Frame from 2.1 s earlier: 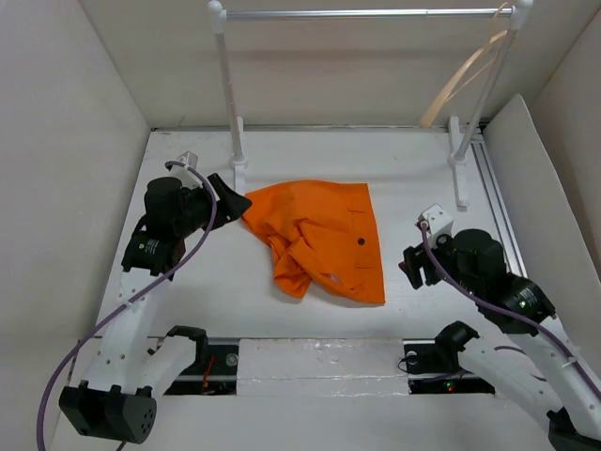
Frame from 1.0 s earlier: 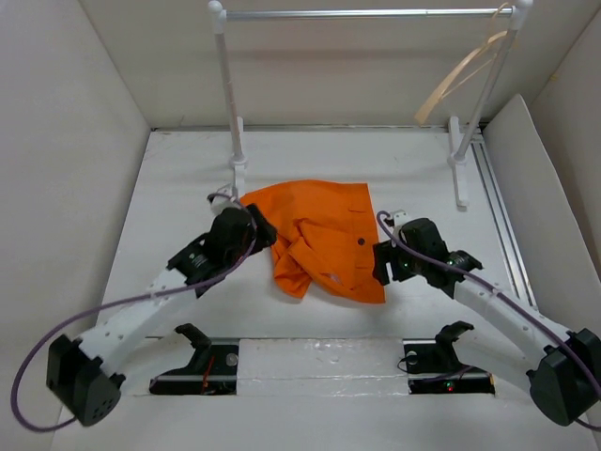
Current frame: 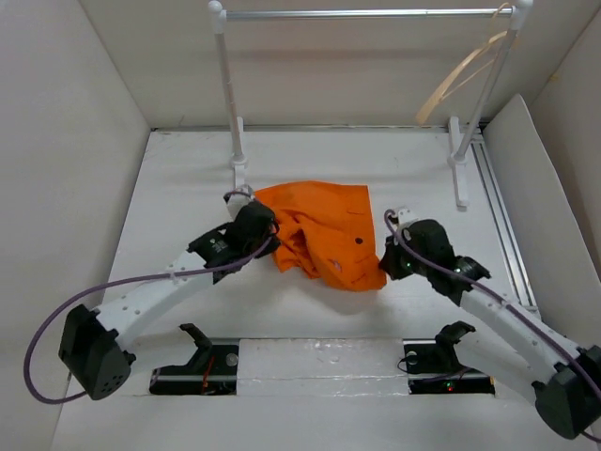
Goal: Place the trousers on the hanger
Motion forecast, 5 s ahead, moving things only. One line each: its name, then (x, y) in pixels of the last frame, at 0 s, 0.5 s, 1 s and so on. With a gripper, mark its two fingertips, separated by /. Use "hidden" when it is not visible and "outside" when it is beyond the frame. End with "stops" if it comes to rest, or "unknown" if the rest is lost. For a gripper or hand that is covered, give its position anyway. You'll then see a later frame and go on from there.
orange trousers: (322, 233) (309, 253) (293, 281) (293, 288) (298, 291) (302, 293) (322, 277) (332, 268) stops
robot's left gripper: (273, 240)/(275, 239) (211, 226)/(240, 218) (226, 215)/(256, 207) (298, 259)/(331, 259) (281, 290)/(313, 286) (275, 311)/(302, 306) (302, 309)/(306, 309) (335, 279)/(363, 281) (193, 241)/(214, 215) (202, 276)/(216, 254) (199, 244)/(201, 241)
robot's right gripper: (380, 265)/(380, 265) (430, 254)/(430, 254) (400, 319)/(413, 306) (366, 343)/(367, 340) (377, 252)/(394, 244) (387, 260)/(403, 257) (426, 234)/(426, 234) (458, 183)/(470, 184) (308, 282)/(319, 262) (301, 275)/(301, 275) (343, 358)/(344, 338)

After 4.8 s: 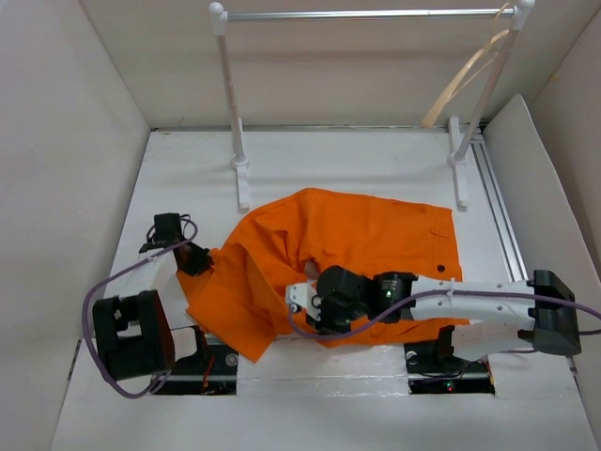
orange trousers: (331, 272) (324, 269) (324, 266) (324, 265) (324, 265) (329, 263) (337, 263) (342, 263) (336, 265) stops
robot's left gripper: (208, 265)/(210, 262) (177, 207)/(179, 205) (163, 191)/(182, 173) (167, 234)/(184, 213) (163, 240)/(174, 221) (163, 238)/(173, 220) (165, 242)/(176, 222) (167, 224)/(169, 222) (128, 251)/(132, 240) (177, 227)/(189, 211) (181, 198)/(199, 182)
robot's right gripper: (318, 332)/(318, 332) (336, 307)/(343, 289) (394, 234)/(410, 231) (453, 214)/(474, 220) (448, 219)/(448, 219) (471, 211)/(471, 211) (471, 191)/(489, 198) (376, 234)/(391, 230) (344, 252)/(358, 243) (323, 232)/(328, 228) (333, 186)/(345, 175)

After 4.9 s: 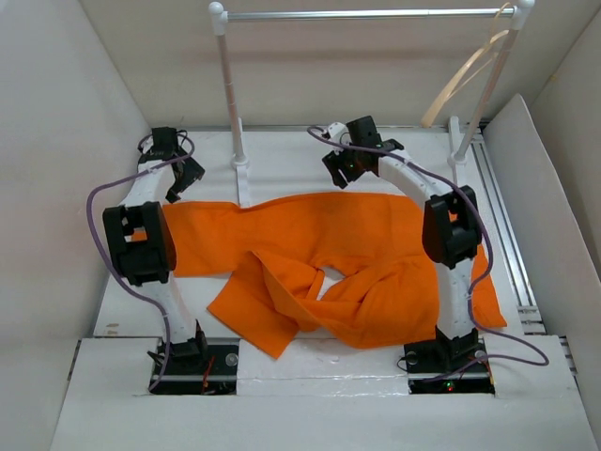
orange trousers: (334, 265) (334, 265) (334, 264) (334, 264) (333, 266) (332, 259) (326, 245) (326, 245) (326, 245) (326, 245) (334, 242)
robot's left gripper: (179, 197)/(198, 180) (191, 206)/(194, 204) (189, 194)/(192, 193) (182, 197)/(184, 195) (184, 214)/(186, 212) (175, 190)/(177, 187) (167, 188)/(187, 172) (227, 233)/(249, 223) (229, 254)/(255, 242) stops
robot's right gripper: (335, 184)/(348, 173) (344, 198)/(347, 195) (356, 181)/(356, 181) (345, 179)/(354, 171) (344, 200)/(344, 200) (352, 174)/(352, 174) (345, 175)/(358, 169) (416, 199)/(430, 199) (450, 212)/(469, 217) (445, 208)/(455, 211) (458, 207)/(458, 207)

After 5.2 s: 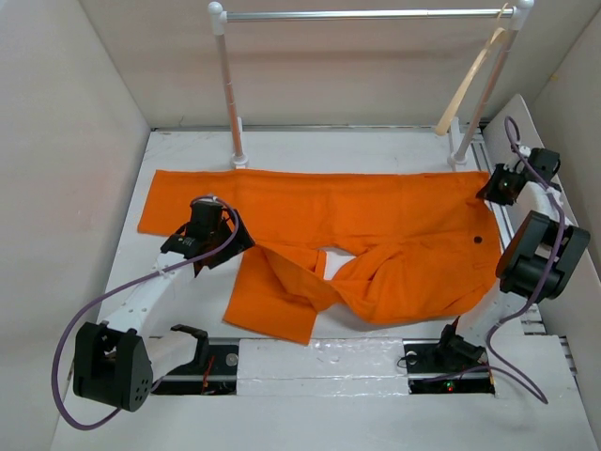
robot's left gripper: (228, 256)/(253, 243) (232, 265)/(254, 252) (236, 301)/(260, 286) (260, 294)/(263, 293) (247, 197)/(251, 195) (171, 282)/(193, 249) (202, 261)/(228, 232) (215, 263)/(232, 243) (235, 271)/(237, 269) (206, 186)/(213, 181) (207, 275)/(230, 255)
robot's right gripper: (480, 195)/(480, 195) (429, 193)/(446, 195) (376, 206)/(392, 197) (384, 205)/(400, 195) (387, 241)/(401, 231) (387, 257)/(401, 248) (377, 258)/(377, 258) (301, 265)/(307, 253) (319, 284)/(319, 284) (331, 306)/(332, 304) (300, 276)/(307, 261)

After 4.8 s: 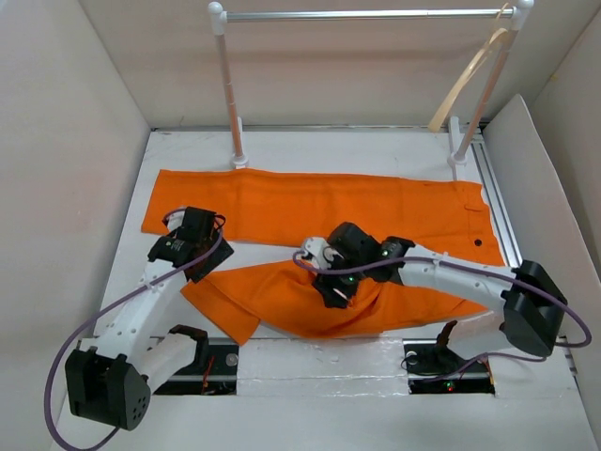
orange trousers: (339, 250) (339, 250) (339, 250) (351, 237) (352, 240) (352, 240) (352, 239) (351, 238) (344, 234) stops
robot's left gripper: (206, 269)/(226, 253) (210, 290)/(229, 266) (218, 290)/(235, 267) (212, 256)/(226, 232) (240, 244)/(258, 229) (283, 218)/(304, 213) (300, 220)/(310, 218) (302, 215)/(305, 215) (220, 214)/(222, 211) (218, 267)/(219, 264) (202, 193)/(204, 190)
robot's right gripper: (327, 307)/(333, 291) (305, 269)/(311, 261) (304, 258)/(304, 258) (351, 234)/(351, 234) (360, 303)/(360, 303) (357, 298)/(357, 298) (354, 291)/(354, 291) (350, 275)/(350, 275) (319, 262)/(319, 262) (308, 260)/(308, 260) (313, 208)/(313, 208)

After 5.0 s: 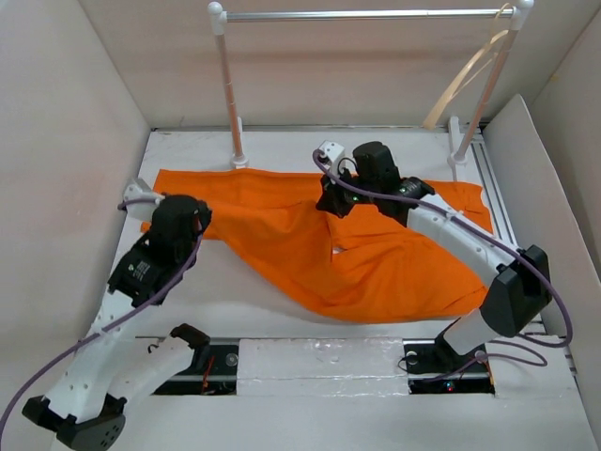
robot's left gripper: (202, 203)/(204, 200) (210, 275)/(227, 251) (207, 289)/(213, 267) (211, 291)/(219, 269) (213, 295)/(220, 277) (205, 254)/(213, 238) (198, 266)/(206, 250) (207, 263)/(208, 260) (205, 259)/(207, 257) (154, 207)/(156, 204) (149, 222)/(152, 219)
robot's right gripper: (316, 206)/(316, 206) (321, 229)/(329, 222) (344, 245)/(344, 245) (353, 250)/(354, 250) (358, 229)/(359, 228) (353, 233)/(354, 232) (356, 241)/(357, 240) (360, 244)/(361, 243) (366, 246)/(367, 245) (389, 270)/(399, 267) (478, 256)/(486, 262)

